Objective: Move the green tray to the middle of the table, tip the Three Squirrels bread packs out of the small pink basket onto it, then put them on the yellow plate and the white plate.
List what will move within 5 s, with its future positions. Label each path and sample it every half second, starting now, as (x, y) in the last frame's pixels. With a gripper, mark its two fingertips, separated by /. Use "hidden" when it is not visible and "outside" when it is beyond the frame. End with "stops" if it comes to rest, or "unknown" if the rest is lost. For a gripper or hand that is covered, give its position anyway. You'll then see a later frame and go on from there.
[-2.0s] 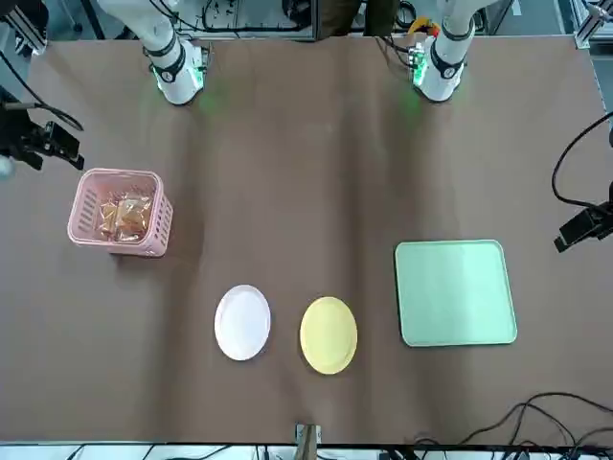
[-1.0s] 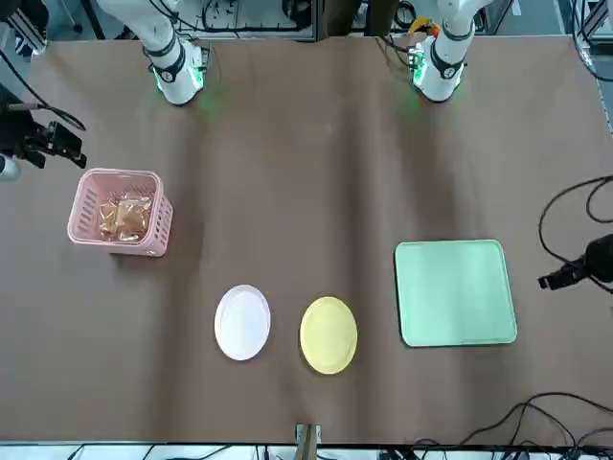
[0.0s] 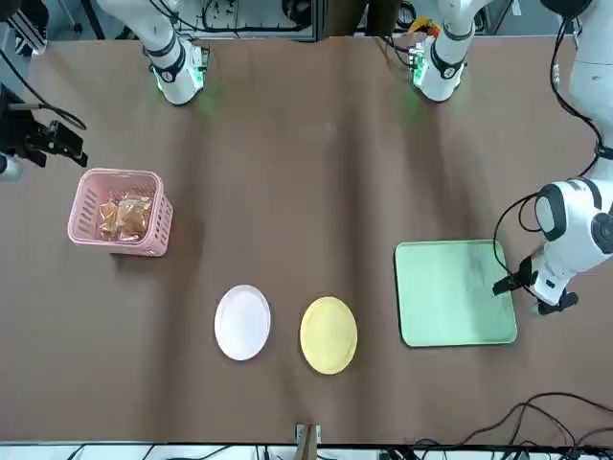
green tray: (455, 293) (458, 293) (446, 284) (416, 260) (386, 237) (348, 225) (303, 220) (288, 221) stops
left gripper: (82, 167)/(87, 158) (83, 167)/(88, 158) (84, 167)/(88, 158) (84, 167)/(89, 158) (85, 167)/(90, 158) (99, 175)/(105, 166) (123, 189)/(130, 180) (141, 195)/(151, 188) (153, 197)/(165, 193) (158, 201)/(170, 199) (160, 206)/(175, 204)
right gripper: (493, 287)/(496, 294) (498, 282)/(500, 289) (490, 270)/(492, 276) (459, 241)/(461, 247) (429, 213)/(431, 218) (390, 202)/(392, 208) (346, 203)/(347, 209) (341, 215)/(342, 223) (422, 237)/(423, 249) (477, 233)/(480, 245) (515, 220)/(518, 232)

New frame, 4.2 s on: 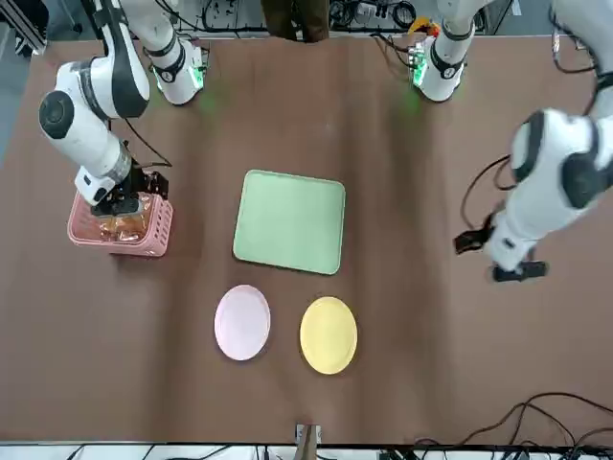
small pink basket: (121, 212) (121, 212) (121, 212) (121, 212) (121, 212) (121, 212) (121, 213) (125, 220) (142, 214) (191, 202) (264, 189)
wrapped bread pack: (133, 211) hidden hidden hidden hidden hidden hidden hidden hidden (173, 204) hidden
wrapped bread pack: (110, 219) (110, 219) (110, 219) (110, 219) (110, 219) (110, 220) (111, 221) (114, 231) (131, 227) (178, 212) (252, 192)
left gripper: (156, 198)/(168, 195) (159, 203)/(172, 201) (161, 208)/(176, 206) (163, 212)/(179, 210) (163, 213)/(178, 212) (164, 213)/(175, 212) (165, 211)/(172, 210) (164, 211)/(170, 209) (177, 199)/(183, 196) (214, 179)/(220, 176) (279, 166)/(284, 162)
right gripper: (454, 241)/(457, 253) (492, 228)/(495, 240) (530, 215)/(533, 227) (539, 205)/(542, 216) (539, 206)/(542, 217) (538, 206)/(541, 217) (537, 205)/(539, 216) (518, 196)/(521, 206) (512, 197)/(515, 207) (517, 207)/(520, 217) (521, 223)/(525, 235)

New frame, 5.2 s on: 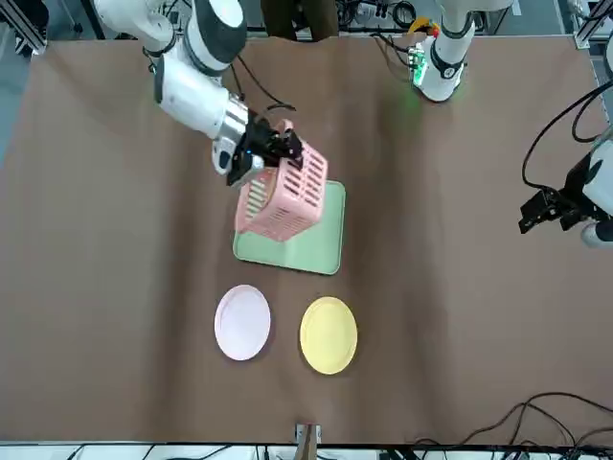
small pink basket: (283, 184) (314, 186) (335, 194) (342, 205) (349, 208) (344, 206) (338, 202) (329, 199) (320, 192) (310, 185) (302, 186)
wrapped bread pack: hidden hidden hidden hidden (320, 198) (284, 202) (271, 203) (271, 203) (269, 202) (263, 201) (259, 201)
left gripper: (297, 164)/(302, 160) (321, 165)/(325, 161) (336, 170)/(340, 165) (341, 177)/(344, 172) (346, 178)/(349, 172) (340, 177)/(343, 171) (331, 173)/(334, 168) (319, 170)/(321, 165) (306, 161)/(308, 155) (293, 155)/(295, 149) (283, 157)/(285, 151)
right gripper: (519, 222)/(522, 233) (507, 220)/(510, 230) (500, 219)/(502, 229) (498, 219)/(501, 230) (495, 220)/(498, 231) stops

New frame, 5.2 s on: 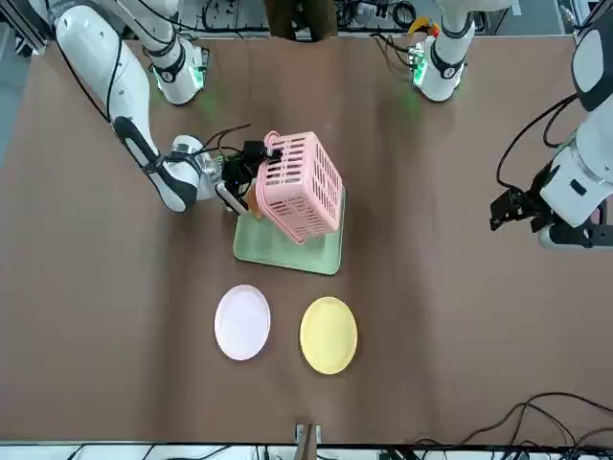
small pink basket: (299, 186) (305, 189) (318, 195) (329, 199) (340, 202) (344, 212) (343, 214) (334, 207) (309, 211) (248, 212) (154, 212)
left gripper: (280, 157)/(282, 151) (285, 158)/(287, 152) (298, 165)/(300, 159) (310, 168)/(312, 162) (321, 170)/(323, 164) (330, 181)/(332, 176) (336, 185)/(338, 179) (331, 180)/(334, 174) (309, 184)/(313, 178) (258, 186)/(262, 180) (176, 192)/(181, 186)
right gripper: (490, 220)/(493, 231) (490, 220)/(493, 231) (490, 220)/(493, 231) (487, 228)/(489, 239) (483, 238)/(484, 249) (481, 241)/(482, 252) (467, 232)/(469, 243) (449, 206)/(450, 217) (418, 199)/(419, 210) (388, 200)/(390, 211) (350, 201)/(353, 212)

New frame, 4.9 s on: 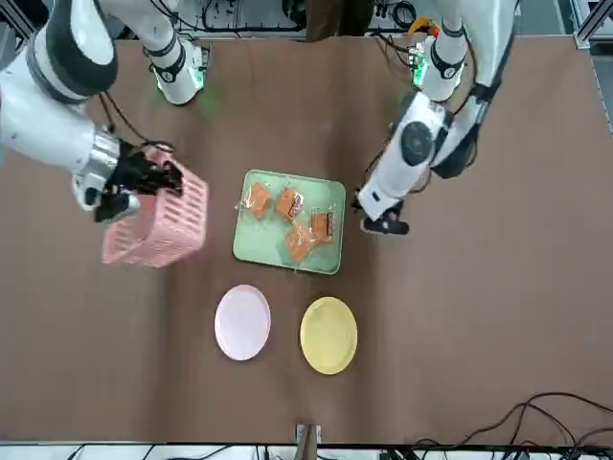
small pink basket: (156, 213) (144, 210) (131, 208) stops
wrapped bread pack: (322, 227) (322, 228) (322, 229) (322, 231) (323, 226) (327, 212) (329, 198) hidden hidden (329, 197) (329, 197)
left gripper: (177, 191)/(182, 185) (173, 196)/(178, 192) (169, 202)/(174, 199) (170, 201)/(176, 198) (170, 198)/(180, 196) (159, 202)/(171, 198) (110, 195)/(118, 187) (84, 160)/(89, 151) (76, 143)/(81, 134) (83, 142)/(87, 132) (84, 141)/(90, 132)
right gripper: (354, 198)/(355, 210) (333, 212)/(343, 218) (312, 225)/(331, 227) (312, 227)/(331, 230) (314, 222)/(333, 225) (318, 207)/(337, 209) (321, 194)/(339, 195) (326, 193)/(345, 195) (318, 205)/(337, 207) (295, 234)/(316, 240) (286, 250)/(309, 256)

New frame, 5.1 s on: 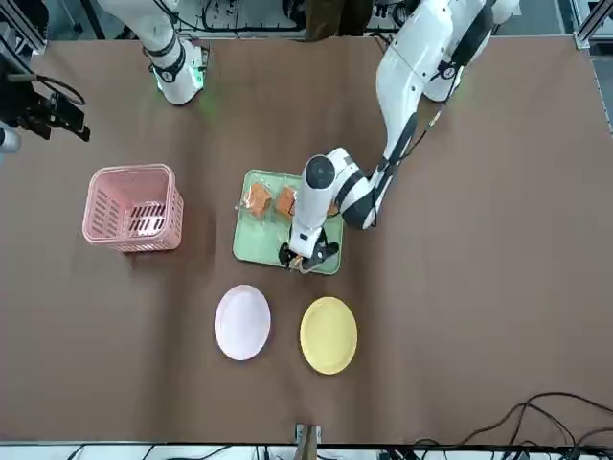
wrapped bread pack: (301, 248) (298, 246) hidden hidden hidden (312, 241) (315, 242) (325, 246) stops
left gripper: (84, 141)/(90, 132) (83, 145)/(88, 135) (74, 131)/(79, 122) (75, 139)/(80, 130) (78, 152)/(84, 143) (81, 166)/(87, 156) (88, 163)/(93, 153) (91, 166)/(96, 156) stops
right gripper: (285, 252)/(308, 258) (283, 249)/(306, 253) (296, 243)/(319, 247) (299, 232)/(322, 236) (299, 220)/(321, 223) (300, 208)/(321, 210) (309, 221)/(329, 223) (319, 233)/(339, 234) (308, 212)/(328, 214) (282, 167)/(302, 168) (269, 155)/(290, 156)

